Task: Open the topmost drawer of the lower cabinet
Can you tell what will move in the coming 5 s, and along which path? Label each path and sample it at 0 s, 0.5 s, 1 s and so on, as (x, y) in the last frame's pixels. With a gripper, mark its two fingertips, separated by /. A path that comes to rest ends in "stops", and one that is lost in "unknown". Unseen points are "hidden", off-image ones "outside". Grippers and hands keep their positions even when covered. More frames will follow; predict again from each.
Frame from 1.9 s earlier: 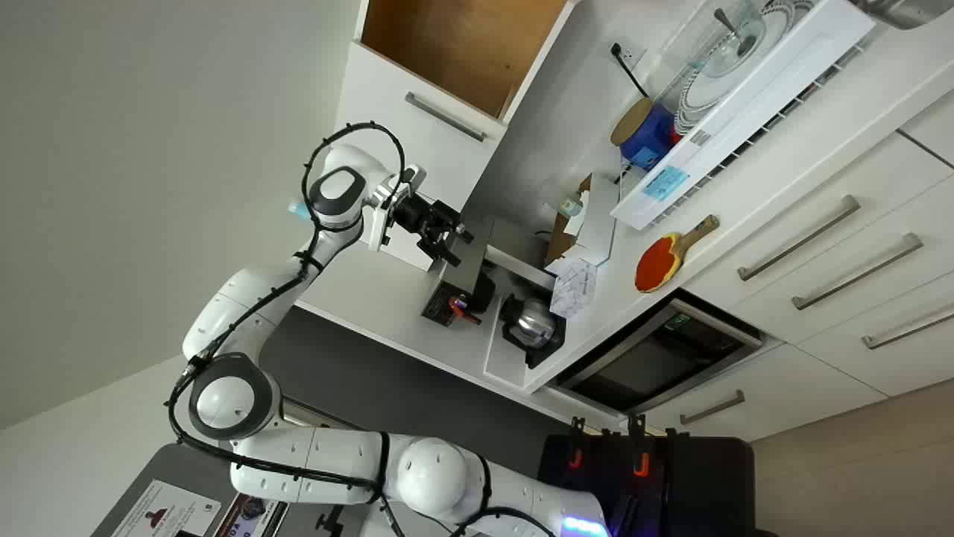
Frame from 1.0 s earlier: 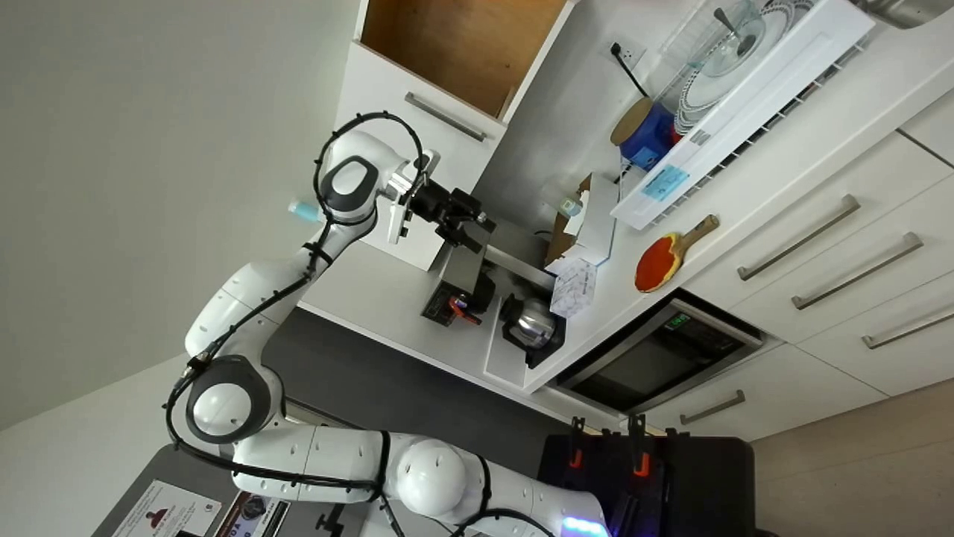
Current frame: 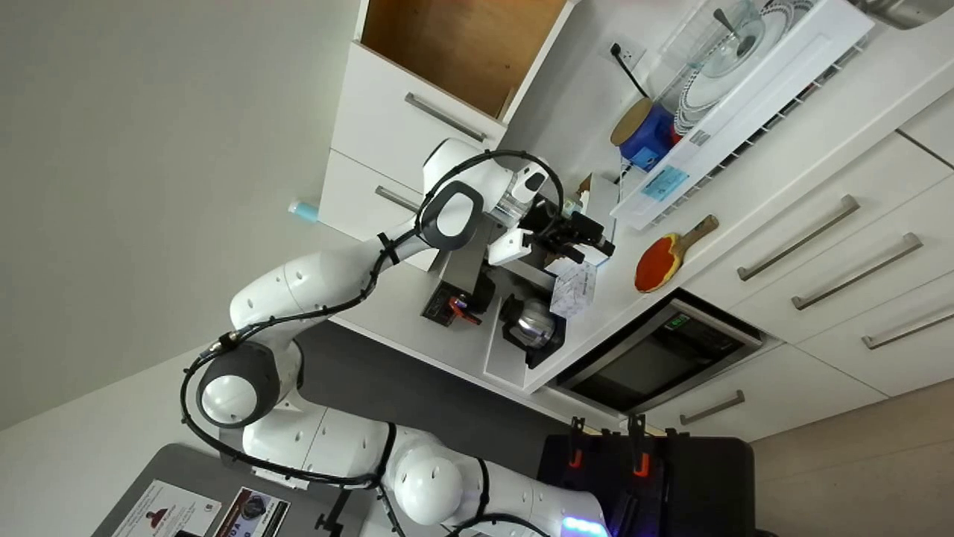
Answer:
gripper: (611, 250)/(583, 259) (618, 239)/(589, 247) (661, 251)/(622, 245) (702, 271)/(655, 255) (737, 302)/(689, 282) (741, 301)/(692, 280) (793, 306)/(739, 280) (843, 309)/(786, 279) (839, 290)/(787, 263) (833, 288)/(782, 262) (819, 278)/(774, 254)

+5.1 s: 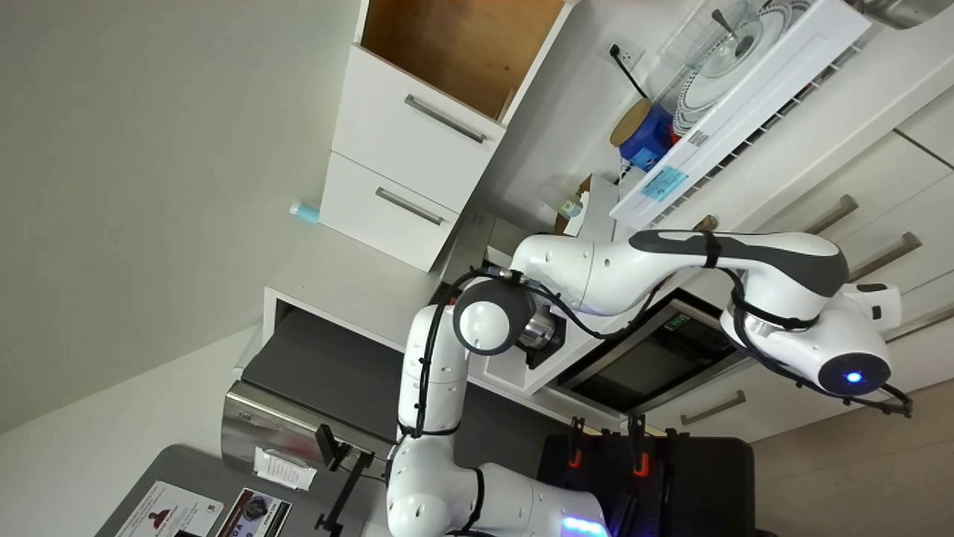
white drawer with metal handle: (811, 225) (811, 225) (811, 225) (811, 225) (812, 226) (817, 235) (824, 245) (831, 255) (836, 264) stops
gripper: (821, 277)/(776, 253) (820, 263)/(779, 242) (808, 252)/(777, 238) (794, 243)/(786, 239) (794, 243)/(787, 240) (805, 256)/(799, 253) (833, 276)/(826, 272) (847, 299)/(840, 295) (861, 321)/(854, 316) (869, 329)/(849, 318) (870, 354)/(821, 332)

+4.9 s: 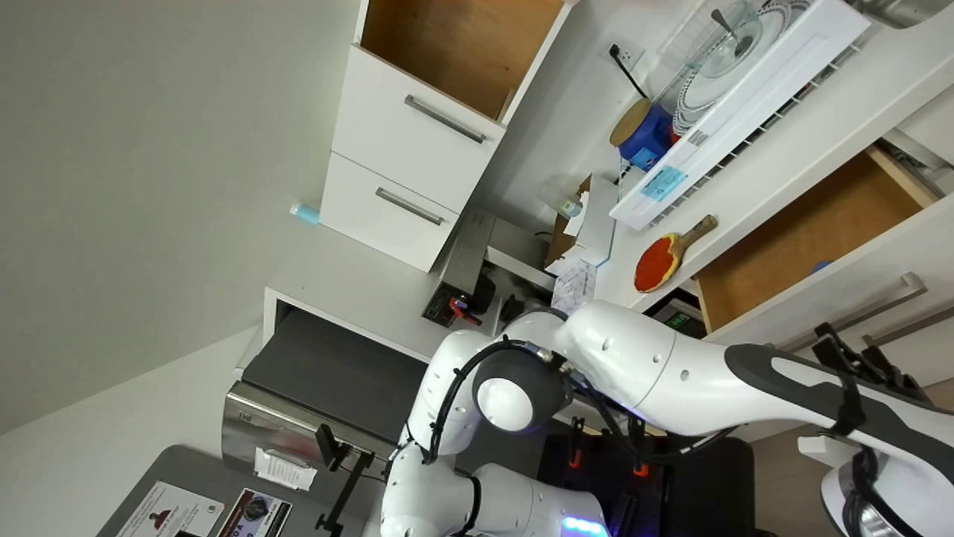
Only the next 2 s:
gripper: (870, 351)/(825, 330) (848, 347)/(788, 321) (797, 314)/(731, 289) (756, 283)/(694, 272) (742, 279)/(684, 273)

